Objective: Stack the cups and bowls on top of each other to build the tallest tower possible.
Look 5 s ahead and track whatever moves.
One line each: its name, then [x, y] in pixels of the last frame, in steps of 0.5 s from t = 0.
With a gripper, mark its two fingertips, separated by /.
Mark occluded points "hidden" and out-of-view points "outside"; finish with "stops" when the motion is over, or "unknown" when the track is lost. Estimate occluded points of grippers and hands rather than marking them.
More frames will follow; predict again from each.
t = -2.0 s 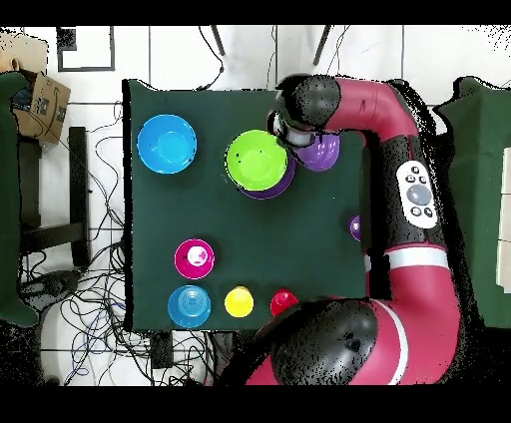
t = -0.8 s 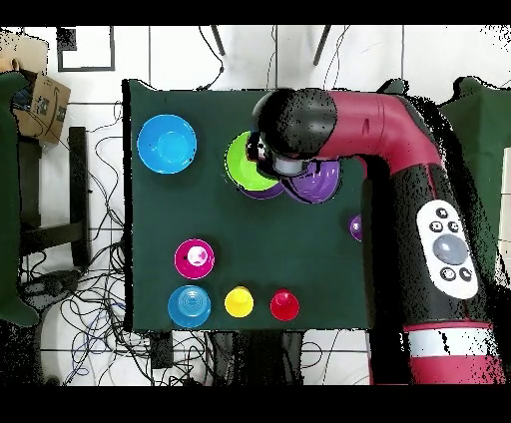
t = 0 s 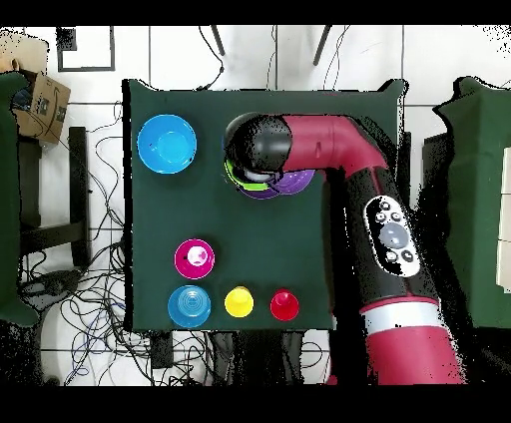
large green bowl: [256, 160] hidden [270, 164] [272, 164] [275, 163] hidden hidden [266, 169] stops
light purple shallow bowl: [286, 166] [274, 176] [275, 181] [276, 185] [278, 187] [275, 196] [269, 212] [268, 231] stops
gripper: [257, 150]/[257, 150] [245, 165]/[245, 165] [246, 171]/[246, 171] [249, 172]/[249, 172] [252, 173]/[252, 173] [252, 175]/[252, 175] [241, 169]/[258, 173] [242, 165]/[258, 169] [242, 160]/[259, 164] [243, 150]/[260, 154] [237, 112]/[253, 116]

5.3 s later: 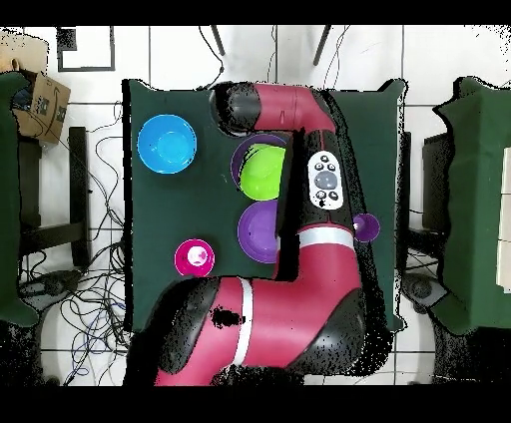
large green bowl: [268, 171] [260, 173] [270, 170] [261, 174] [267, 172] [266, 173] [265, 173] [264, 179] [257, 190] [257, 186] [258, 184]
gripper: [240, 103]/[255, 107] [245, 109]/[259, 113] [246, 107]/[261, 111] [250, 106]/[264, 111] [264, 111]/[279, 117] [277, 119]/[291, 125] [277, 128]/[291, 134] [268, 150]/[282, 155] [273, 166]/[288, 172] stops

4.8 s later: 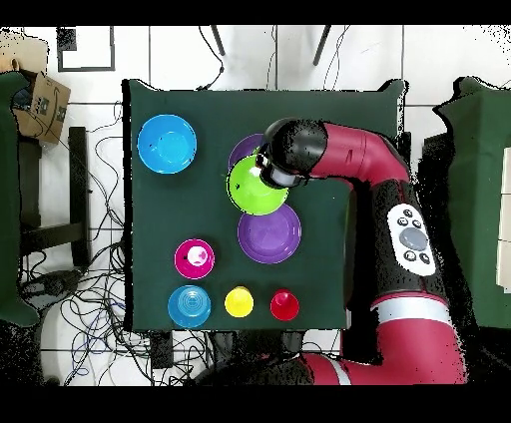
large green bowl: [258, 184] [258, 184] [258, 184] [260, 185] [269, 171] [267, 176] [265, 183] stops
gripper: [273, 163]/[289, 170] [273, 165]/[289, 171] [270, 170]/[286, 176] [265, 166]/[281, 171] [262, 169]/[276, 174] [261, 169]/[275, 174] [264, 165]/[278, 169] [268, 158]/[284, 163] [270, 141]/[287, 146] [259, 119]/[276, 124] [255, 119]/[272, 124]

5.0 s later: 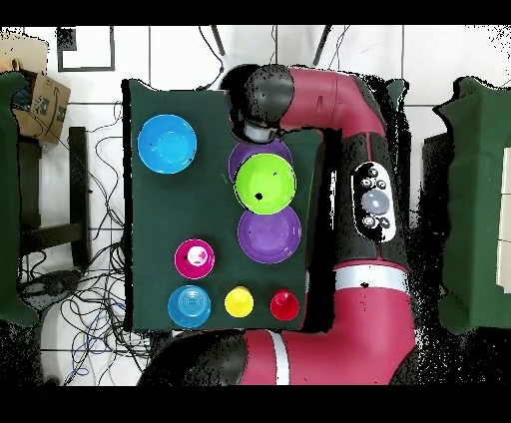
large green bowl: [265, 184] [265, 184] [265, 184] [265, 184] [265, 184] [265, 184] [264, 183] [255, 165] [250, 139] [250, 131] [248, 129]
dark purple shallow bowl: [260, 166] [260, 166] [260, 166] [260, 166] [260, 166] [260, 166] [260, 166] [259, 166] [252, 160] [251, 155] [251, 154]
gripper: [255, 119]/[272, 124] [268, 130]/[284, 136] [284, 156]/[299, 162] [285, 165]/[299, 170] [281, 171]/[295, 177] [279, 171]/[294, 176] [279, 169]/[293, 174] [273, 152]/[288, 156] [280, 131]/[280, 131] [280, 128]/[280, 128] [278, 122]/[278, 122]

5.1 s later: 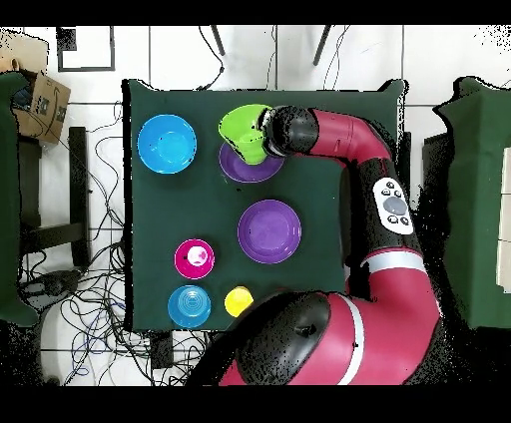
large green bowl: [248, 129] [249, 136] [254, 160] [259, 172] [253, 174] [244, 173] [237, 171] [238, 155] [254, 114] [267, 108] [264, 109]
dark purple shallow bowl: [252, 154] [254, 157] [257, 163] stops
small green bowl: [253, 148] [254, 147] hidden [260, 164] [260, 164] [260, 164] [260, 164] hidden [260, 164] stops
gripper: [279, 121]/[279, 121] [277, 126]/[277, 126] [288, 157]/[288, 157] [303, 172]/[303, 172] [291, 172]/[291, 172] [281, 169]/[281, 169] [275, 168]/[275, 168] [275, 146]/[275, 146] [288, 100]/[288, 100] [303, 96]/[303, 96] [299, 97]/[299, 97]

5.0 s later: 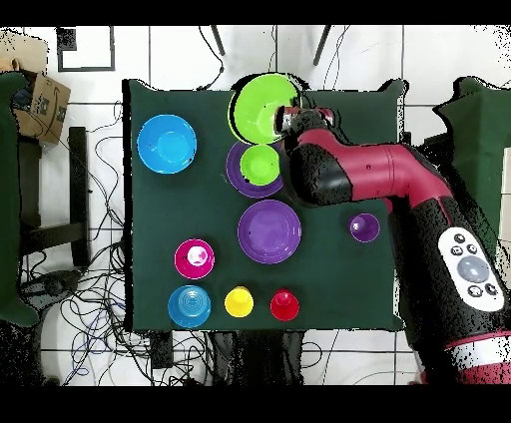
large green bowl: [264, 109] [250, 113] [228, 132] [230, 155] [239, 171] [262, 174] [265, 171] [250, 175] [231, 173] [228, 167] [238, 165]
gripper: [299, 97]/[299, 97] [285, 100]/[285, 100] [257, 118]/[257, 118] [254, 140]/[254, 140] [263, 160]/[263, 160] [293, 164]/[293, 164] [294, 161]/[294, 161] [277, 164]/[277, 164] [254, 161]/[254, 161] [255, 161]/[255, 161] [265, 156]/[265, 156]

